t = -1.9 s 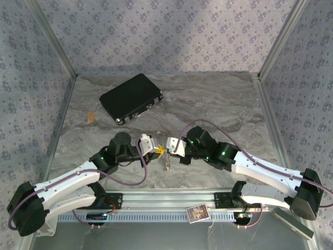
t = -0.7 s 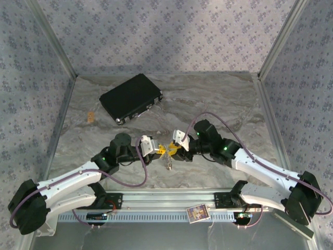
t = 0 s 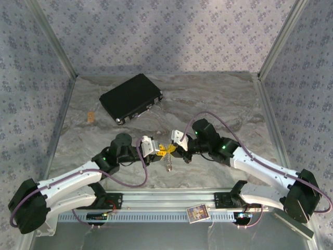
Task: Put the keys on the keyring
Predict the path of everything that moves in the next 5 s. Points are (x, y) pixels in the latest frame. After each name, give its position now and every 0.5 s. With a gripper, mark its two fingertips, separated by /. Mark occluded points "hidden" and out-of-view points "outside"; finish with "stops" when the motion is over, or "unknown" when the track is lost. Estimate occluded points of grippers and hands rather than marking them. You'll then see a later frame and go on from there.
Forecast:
robot's right gripper: (168, 151)/(168, 151) (167, 151)/(167, 151) (170, 154)/(171, 148) (173, 150)/(174, 144) (173, 149)/(174, 145) (171, 151)/(171, 151) (177, 148)/(179, 143) (173, 149)/(174, 145) (173, 149)/(174, 143) (172, 150)/(173, 147) (172, 148)/(172, 148)

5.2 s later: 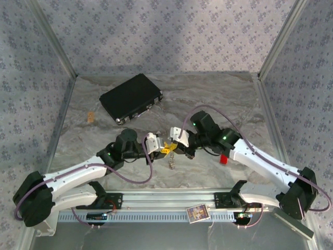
robot's right gripper: (171, 149)/(171, 149) (172, 151)/(173, 146) (170, 150)/(170, 148) (170, 149)/(170, 149) (170, 151)/(170, 147) (174, 153)/(176, 146) (173, 147)/(174, 146) (172, 150)/(172, 149) (175, 148)/(176, 144) (171, 149)/(171, 144) (172, 148)/(172, 148)

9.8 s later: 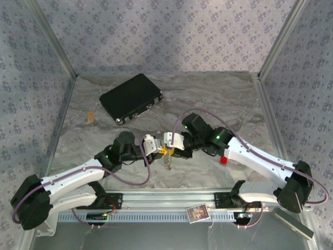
robot's right gripper: (170, 152)/(170, 148) (173, 149)/(174, 144) (172, 146)/(172, 146) (171, 150)/(171, 147) (172, 148)/(172, 145) (170, 149)/(171, 145) (171, 150)/(171, 150) (170, 149)/(170, 149) (170, 148)/(170, 148) (170, 149)/(170, 149) (175, 151)/(176, 146)

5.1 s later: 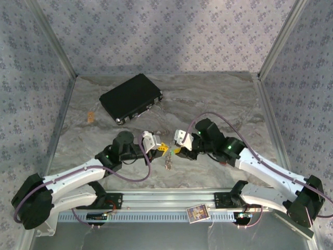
metal keyring plate: (169, 157) (169, 155) (169, 155) (168, 155) (167, 156) (169, 159) (169, 158) (172, 156) (176, 152) (154, 145) (149, 148)
robot's left gripper: (167, 148)/(167, 148) (168, 146)/(168, 146) (168, 145)/(168, 145) (168, 147)/(168, 147) (168, 148)/(168, 148) (168, 147)/(168, 147) (167, 148)/(167, 148) (168, 148)/(169, 150) (156, 131)/(161, 139) (100, 121)/(115, 120) (99, 127)/(114, 124)
robot's right gripper: (174, 150)/(175, 145) (173, 148)/(173, 148) (173, 150)/(175, 145) (173, 154)/(175, 146) (169, 156)/(171, 148) (170, 152)/(170, 151) (173, 150)/(173, 150) (175, 149)/(175, 149) (176, 141)/(176, 140) (149, 134)/(149, 134) (169, 137)/(169, 137)

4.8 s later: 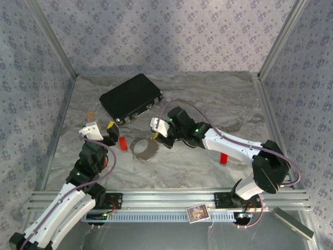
metal keyring plate: (145, 148) (156, 148) (166, 147) stops
robot's left gripper: (97, 126)/(112, 123) (101, 127)/(115, 124) (103, 125)/(118, 123) (104, 123)/(119, 121) (108, 126)/(123, 121) (107, 147)/(119, 141) (147, 147)/(157, 148) (153, 146)/(163, 148) stops
robot's right gripper: (155, 136)/(155, 136) (182, 139)/(182, 139) (194, 141)/(194, 140) (202, 135)/(204, 130) (189, 126)/(195, 122) (187, 134)/(192, 134) (185, 146)/(190, 146) (183, 153)/(186, 153) (181, 154)/(183, 155) (181, 153)/(182, 153) (180, 151)/(182, 152)

